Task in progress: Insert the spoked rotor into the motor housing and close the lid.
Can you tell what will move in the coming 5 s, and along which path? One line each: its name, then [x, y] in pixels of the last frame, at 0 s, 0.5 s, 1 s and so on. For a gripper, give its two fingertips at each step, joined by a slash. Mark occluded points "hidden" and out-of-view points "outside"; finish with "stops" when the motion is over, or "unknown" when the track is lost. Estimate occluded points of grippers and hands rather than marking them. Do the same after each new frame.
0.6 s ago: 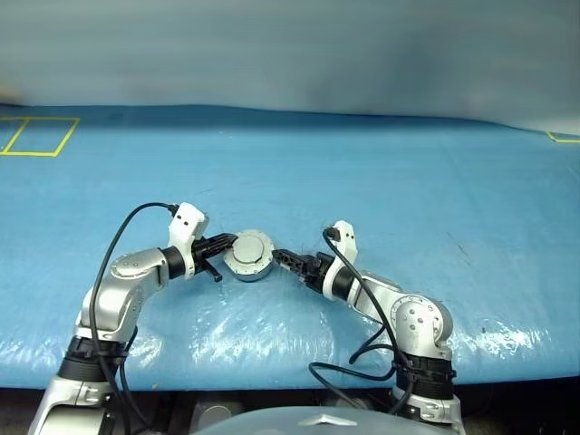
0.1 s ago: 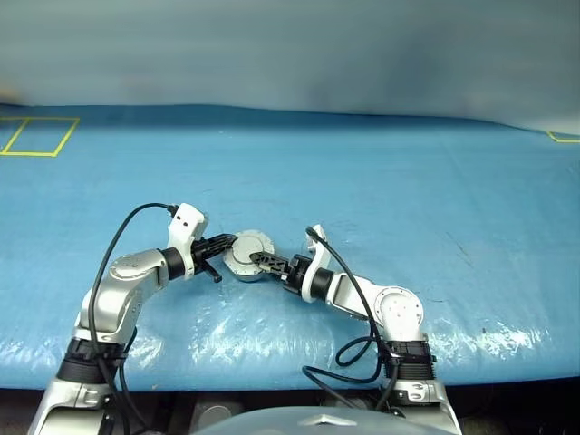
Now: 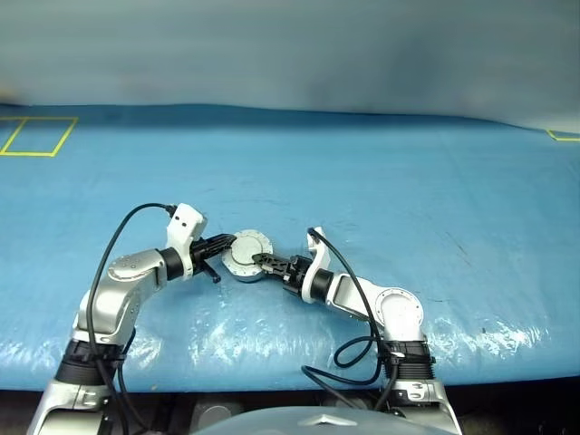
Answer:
round silver motor housing: [247, 256] [242, 257] [236, 258] [244, 235] [238, 219] [232, 222] [230, 201] [232, 169] [241, 171] [235, 176] [236, 178]
left gripper: [237, 237]/[231, 249] [235, 232]/[229, 246] [233, 227]/[227, 242] [206, 212]/[204, 224] [219, 213]/[219, 227] [232, 211]/[232, 226] [231, 190]/[230, 204] [234, 157]/[233, 169] [238, 169]/[227, 179] [218, 200]/[185, 201] [203, 220]/[152, 216]
right gripper: [252, 257]/[257, 268] [246, 263]/[253, 273] [241, 268]/[248, 278] [247, 247]/[253, 257] [241, 233]/[247, 244] [236, 243]/[242, 254] [248, 252]/[265, 251] [270, 256]/[304, 236] [272, 257]/[306, 236] [263, 259]/[296, 236] [260, 253]/[293, 231]

